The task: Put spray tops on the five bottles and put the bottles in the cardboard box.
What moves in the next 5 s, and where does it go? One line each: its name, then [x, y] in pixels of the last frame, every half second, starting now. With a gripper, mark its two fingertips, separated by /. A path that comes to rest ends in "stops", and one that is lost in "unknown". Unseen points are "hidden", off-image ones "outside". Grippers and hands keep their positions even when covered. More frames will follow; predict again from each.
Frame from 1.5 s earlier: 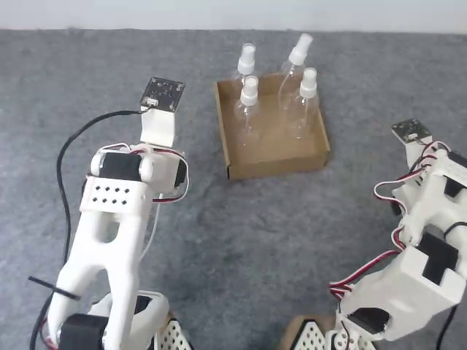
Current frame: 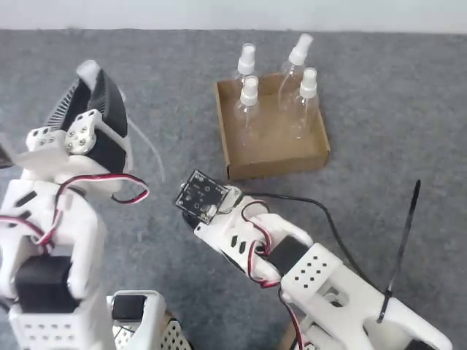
white spray top with tube: [117, 106] [136, 123] [155, 139] [178, 153] [197, 160] [203, 151] [207, 127] [182, 143] [186, 141] [184, 142] [183, 144]
clear plastic bottle: hidden hidden hidden [208, 198] [215, 194] [222, 188] [231, 174] [210, 185] stops
left gripper: [80, 75]/[101, 69] [107, 95]/[128, 90] [134, 114]/[154, 111] [163, 130]/[183, 129] [186, 137]/[205, 140] [190, 143]/[209, 146] [187, 149]/[209, 153] [110, 118]/[134, 114] [133, 104]/[154, 101] [124, 100]/[150, 94] [135, 109]/[163, 104]
right gripper: [183, 214]/[207, 193] [183, 212]/[207, 190] [183, 210]/[207, 187] [184, 204]/[208, 179] [188, 196]/[211, 168] [196, 190]/[221, 163] [209, 176]/[236, 149] [188, 187]/[214, 163] stops

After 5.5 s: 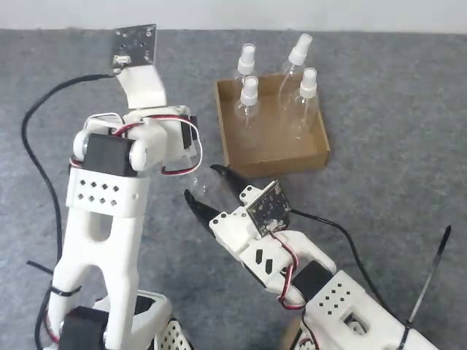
white spray top with tube: [182, 146] [186, 148] [189, 152] [189, 149] [202, 152] [207, 144] [192, 102] [183, 83] [185, 93] [199, 110] [223, 123]
clear plastic bottle: [209, 188] [209, 188] [211, 190] [211, 187] [217, 184] [218, 176] [206, 134] [198, 117] [199, 126] [208, 141] [225, 153]
left gripper: [161, 125]/[187, 125] [169, 133]/[193, 133] [175, 139]/[197, 140] [176, 133]/[202, 133] [169, 123]/[205, 125] [114, 118]/[156, 116] [153, 158]/[197, 167] [176, 166]/[222, 185] [179, 164]/[227, 187] [180, 162]/[227, 186] [180, 159]/[227, 182]
right gripper: [185, 190]/[211, 166] [185, 190]/[212, 166] [186, 191]/[213, 168] [189, 187]/[215, 163] [195, 183]/[219, 157] [196, 171]/[224, 149] [182, 131]/[213, 110] [172, 113]/[205, 92] [174, 121]/[206, 102] [184, 135]/[216, 116] [203, 145]/[236, 125]

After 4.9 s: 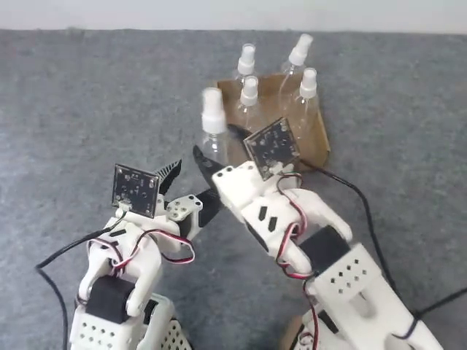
white spray top with tube: [215, 123] [254, 110] [273, 90] [274, 93] [279, 103] [284, 110] [289, 113] [295, 117] [298, 120] stops
clear plastic bottle: [218, 153] [253, 139] [270, 118] [271, 119] [277, 127] [281, 134] [285, 137] [288, 140] stops
left gripper: [181, 159]/[226, 184] [172, 163]/[217, 175] [146, 169]/[184, 171] [131, 171]/[170, 169] stops
right gripper: [195, 145]/[228, 125] [233, 128]/[266, 112] [252, 104]/[285, 92] [255, 104]/[286, 93] [261, 112]/[291, 103] [266, 118]/[295, 111] [269, 123]/[300, 115] [273, 127]/[305, 119] [274, 128]/[309, 121] [275, 125]/[312, 117] [277, 119]/[315, 110]

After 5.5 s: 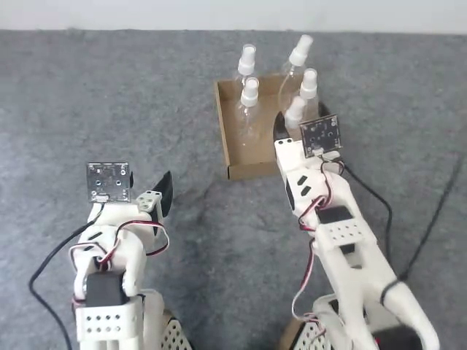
left gripper: [132, 171]/[170, 171] [131, 171]/[169, 171] [118, 173]/[156, 169] [112, 182]/[140, 178] [116, 189]/[131, 187] [117, 189]/[125, 187] [119, 195]/[126, 193] [128, 221]/[136, 220] stops
right gripper: [280, 112]/[320, 102] [289, 136]/[329, 125] [305, 187]/[326, 183] [331, 198]/[342, 198] [344, 198]/[355, 200] [344, 198]/[355, 200] [344, 198]/[355, 200] [343, 235]/[352, 236] [343, 239]/[351, 239] stops

